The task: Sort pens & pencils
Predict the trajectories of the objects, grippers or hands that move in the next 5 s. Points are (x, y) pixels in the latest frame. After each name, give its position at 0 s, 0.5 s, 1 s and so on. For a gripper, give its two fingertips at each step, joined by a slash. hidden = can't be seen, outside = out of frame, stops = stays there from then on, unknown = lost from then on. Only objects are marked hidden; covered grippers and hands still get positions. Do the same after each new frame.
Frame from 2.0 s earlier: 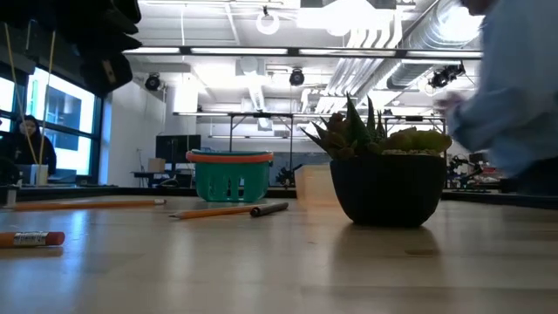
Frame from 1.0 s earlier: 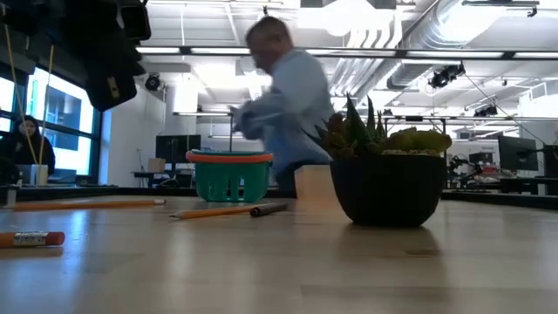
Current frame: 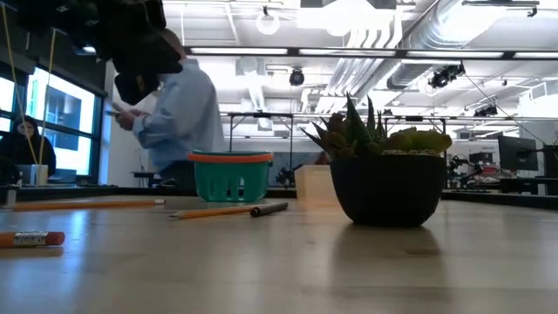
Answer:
robot's left gripper: (182, 69)/(181, 61) (179, 80)/(178, 73) (186, 83)/(185, 75) (209, 81)/(209, 72) (210, 79)/(211, 70) (211, 80)/(212, 71) (211, 80)/(212, 71) (211, 80)/(212, 71) (212, 80)/(213, 71) (213, 85)/(215, 76) (205, 104)/(206, 97)

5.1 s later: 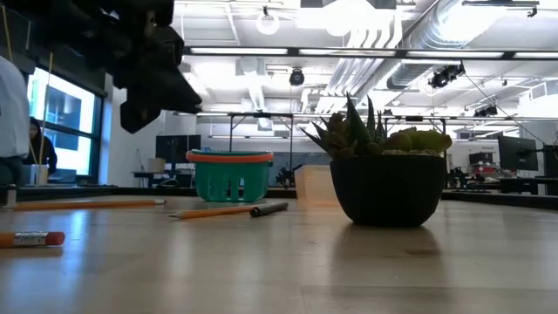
robot's left gripper: (200, 111)/(201, 105) (169, 121)/(170, 115) (140, 112)/(139, 106) (129, 107)/(128, 101) (128, 108)/(127, 103) (123, 113)/(122, 107) (130, 110)/(130, 105) (134, 108)/(134, 103) (136, 109)/(136, 104) (137, 109)/(138, 104) (140, 109)/(141, 104)
robot's right gripper: outside outside (321, 38)/(327, 43) (298, 67)/(306, 71) (286, 89)/(294, 93) (282, 113)/(290, 116) (280, 114)/(288, 117) (275, 127)/(284, 130) (270, 141)/(280, 143) (269, 140)/(287, 145) (272, 144)/(290, 148)

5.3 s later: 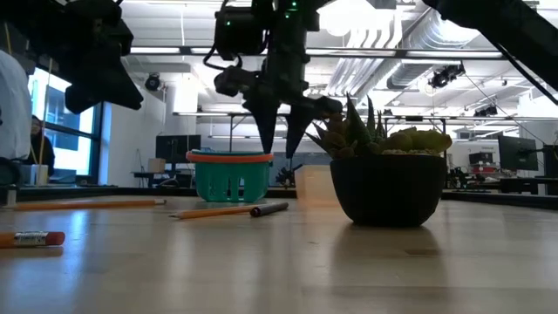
robot's right gripper: (271, 163)/(290, 166) (274, 167)/(293, 169) (276, 175)/(294, 177) (277, 186)/(295, 188) (276, 188)/(296, 189) (276, 189)/(292, 190) (274, 205)/(290, 205) (273, 210)/(289, 210) (266, 213)/(283, 214) stops

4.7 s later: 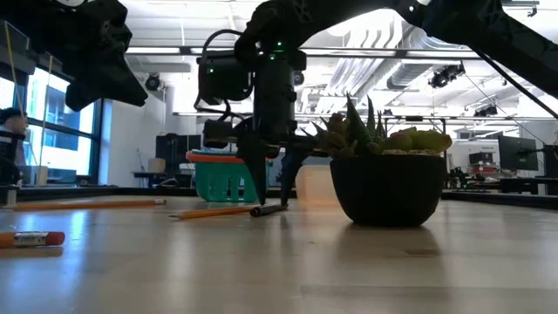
black pen: (269, 208) (269, 208) (269, 208) (268, 210) (268, 210) (273, 210) (274, 202) (273, 182) (271, 160) (269, 136) (266, 111)
orange pencil: (220, 211) (220, 211) (220, 211) (219, 211) (216, 211) (208, 212) stops
robot's left gripper: (145, 103)/(147, 99) (145, 103)/(147, 99) (147, 102)/(149, 97) (148, 101)/(150, 96) (148, 101)/(150, 97) (148, 101)/(150, 97) (149, 100)/(151, 96) (150, 98)/(152, 94) (151, 97)/(153, 93) (152, 95)/(155, 90) (154, 93)/(156, 89)
robot's right gripper: (268, 214)/(285, 214) (267, 214)/(284, 214) (266, 213)/(283, 214) (265, 222)/(282, 223) (271, 223)/(280, 223) (278, 223)/(278, 223) (281, 215)/(282, 215) (281, 200)/(281, 200) (270, 164)/(270, 164) (268, 149)/(268, 149) (268, 123)/(268, 123)

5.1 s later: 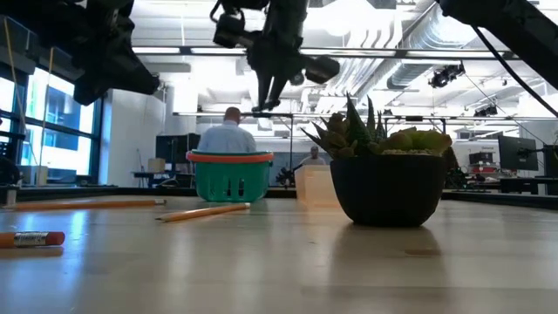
black pen: (266, 106) (276, 63) (303, 49) (308, 45) (308, 48) (308, 51) (309, 54) (351, 74) (375, 83) (365, 106) hidden
robot's left gripper: (155, 91)/(158, 87) (156, 90)/(159, 85) (161, 83)/(163, 77) (162, 81)/(164, 75) (162, 81)/(164, 75) (162, 81)/(164, 75) (162, 81)/(164, 75) (163, 79)/(165, 73) (171, 65)/(173, 58) (172, 62)/(174, 56) (174, 60)/(176, 54)
robot's right gripper: (268, 117)/(268, 117) (278, 74)/(278, 74) (307, 58)/(307, 58) (310, 55)/(310, 55) (310, 57)/(310, 57) (311, 61)/(311, 61) (312, 64)/(312, 64) (352, 83)/(352, 83) (374, 92)/(374, 92) (363, 114)/(363, 114) (354, 140)/(354, 140)

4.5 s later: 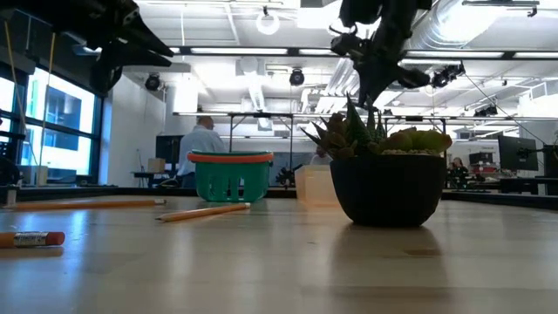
robot's right gripper: (363, 114)/(363, 114) (354, 140)/(354, 140) (354, 163)/(354, 163) (352, 180)/(352, 180) (354, 185)/(354, 185) (352, 187)/(354, 188) (345, 186)/(353, 188) (336, 161)/(344, 164) (309, 90)/(316, 94) outside outside

